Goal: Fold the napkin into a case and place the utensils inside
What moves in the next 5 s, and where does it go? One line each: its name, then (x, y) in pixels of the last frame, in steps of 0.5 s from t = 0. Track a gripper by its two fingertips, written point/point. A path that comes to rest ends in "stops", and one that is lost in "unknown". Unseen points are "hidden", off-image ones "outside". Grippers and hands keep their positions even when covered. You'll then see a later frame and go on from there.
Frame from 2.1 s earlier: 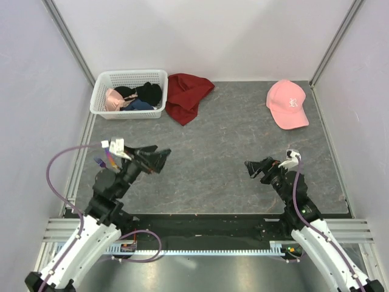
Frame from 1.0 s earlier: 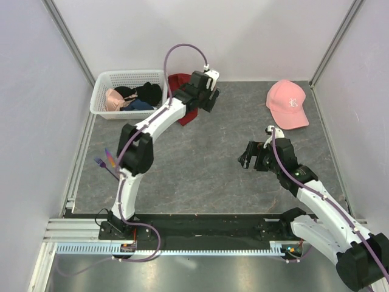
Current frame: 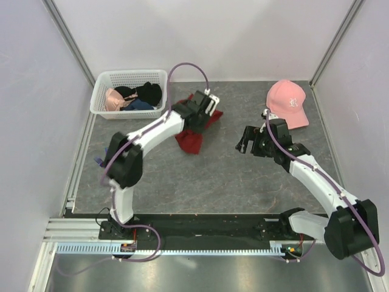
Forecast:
dark red napkin: (194, 125) (204, 156) (204, 164) (204, 164) (204, 164) (204, 164) (203, 163) (201, 160) (205, 148) (240, 150) (221, 171)
robot's left gripper: (199, 129)/(199, 129) (190, 172)/(196, 175) (187, 175)/(198, 179) (176, 178)/(188, 178) (170, 184)/(176, 176) (181, 181)/(184, 175) (183, 177)/(183, 177) (183, 168)/(183, 168) (160, 119)/(160, 119) (131, 143)/(131, 143) (162, 103)/(162, 103)
robot's right gripper: (237, 147)/(254, 150) (235, 149)/(252, 152) (229, 150)/(244, 153) (223, 137)/(237, 137) (224, 137)/(236, 136) (224, 138)/(236, 137) (223, 134)/(232, 133) (227, 129)/(227, 129) (262, 105)/(262, 105) (323, 130)/(323, 130) (292, 106)/(292, 106)

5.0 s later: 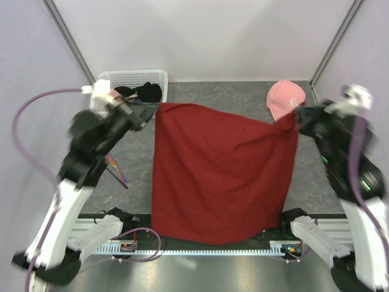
dark red napkin: (222, 173) (215, 152) (213, 145) (213, 141) (213, 139) stops
robot's left gripper: (159, 103)/(159, 103) (174, 107)/(174, 107) (164, 88)/(174, 81) (193, 127)/(196, 126) (196, 161)/(199, 161) (191, 151)/(200, 150) (163, 168)/(173, 164) (158, 177)/(167, 172) (153, 180)/(164, 174) (156, 185)/(164, 180) (158, 186)/(166, 182)
robot's right gripper: (298, 106)/(298, 106) (261, 109)/(261, 109) (257, 90)/(273, 94) (236, 129)/(248, 132) (243, 150)/(255, 152) (258, 147)/(273, 152) (276, 170)/(281, 173) (272, 171)/(278, 174) (272, 174)/(274, 174) stops

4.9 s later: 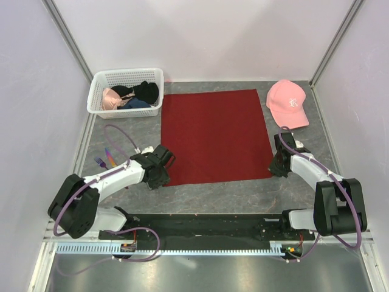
dark red napkin: (215, 137) (215, 137) (215, 135) (226, 149) (230, 161) (217, 160) (219, 147) (219, 155) (219, 159) stops
robot's left gripper: (157, 186)/(166, 182) (160, 185)/(164, 183) (165, 176)/(165, 176) (159, 138)/(159, 138) (132, 120)/(132, 120) (159, 97)/(159, 97) (168, 107)/(168, 107) (166, 141)/(166, 141) (163, 167)/(163, 167) (162, 169)/(162, 169) (162, 179)/(162, 179)
robot's right gripper: (273, 174)/(273, 174) (272, 174)/(272, 174) (270, 168)/(270, 168) (308, 132)/(308, 132) (334, 125)/(334, 125) (275, 105)/(275, 105) (266, 107)/(266, 107) (274, 142)/(274, 142) (273, 171)/(273, 171) (278, 173)/(278, 173) (273, 180)/(273, 180)

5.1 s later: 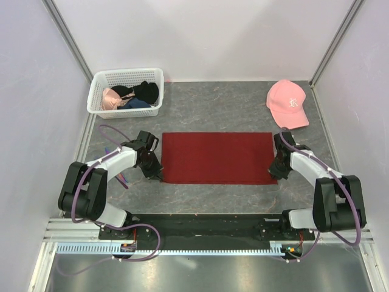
robot's left gripper: (162, 178)/(162, 178) (160, 171)/(160, 171) (159, 177)/(159, 177) (159, 178)/(159, 178) (156, 171)/(159, 169) (165, 164)/(165, 164) (168, 131)/(168, 131) (165, 131)/(167, 130) (182, 141)/(184, 140) (190, 147)/(191, 146) (205, 144)/(205, 144)
robot's right gripper: (273, 177)/(273, 177) (274, 164)/(274, 164) (272, 177)/(272, 177) (272, 176)/(272, 176) (274, 161)/(280, 165) (275, 170)/(275, 170) (268, 135)/(271, 136) (263, 133)/(271, 136) (264, 148)/(275, 151) (263, 150)/(273, 152) (266, 150)/(266, 150)

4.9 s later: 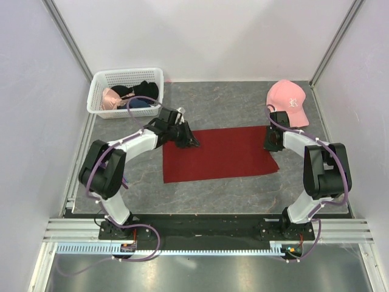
dark red napkin: (218, 155) (219, 153) (216, 156) (206, 158) (200, 160) (199, 160) (198, 161) stops
robot's left gripper: (199, 145)/(199, 145) (215, 149)/(215, 149) (216, 156)/(216, 156) (182, 164)/(182, 164) (176, 166)/(176, 166) (175, 165)/(175, 165) (174, 167)/(174, 167) (172, 168)/(172, 168) (168, 163)/(169, 162) (180, 160)/(181, 159) (198, 159)/(199, 159)
robot's right gripper: (266, 149)/(267, 149) (262, 140)/(262, 140) (236, 139)/(236, 139) (214, 141)/(214, 141) (188, 154)/(188, 154) (180, 155)/(180, 155) (178, 155)/(178, 155) (176, 158)/(176, 158) (173, 158)/(184, 159) (203, 166)/(207, 166) (215, 172)/(215, 172)

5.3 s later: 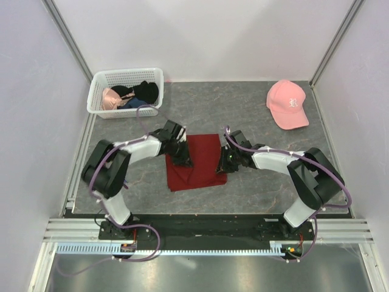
dark red napkin: (195, 162) (195, 162) (201, 168) (206, 172) (208, 173) (209, 173) (210, 173) (210, 173) (210, 166) stops
robot's left gripper: (193, 166)/(193, 166) (180, 158)/(180, 158) (184, 168)/(184, 168) (194, 165)/(194, 165) (187, 177)/(187, 177) (179, 187)/(179, 187) (185, 174)/(185, 174) (183, 185)/(183, 185) (175, 183)/(181, 180) (177, 190)/(182, 186) (180, 189)/(182, 188)
robot's right gripper: (216, 172)/(216, 172) (211, 173)/(212, 173) (224, 175)/(224, 175) (229, 149)/(231, 149) (192, 152)/(193, 153) (186, 150)/(187, 150) (193, 144)/(197, 145) (216, 156)/(219, 156) (220, 150)/(233, 151) (237, 188)/(247, 191) (234, 187)/(240, 192)

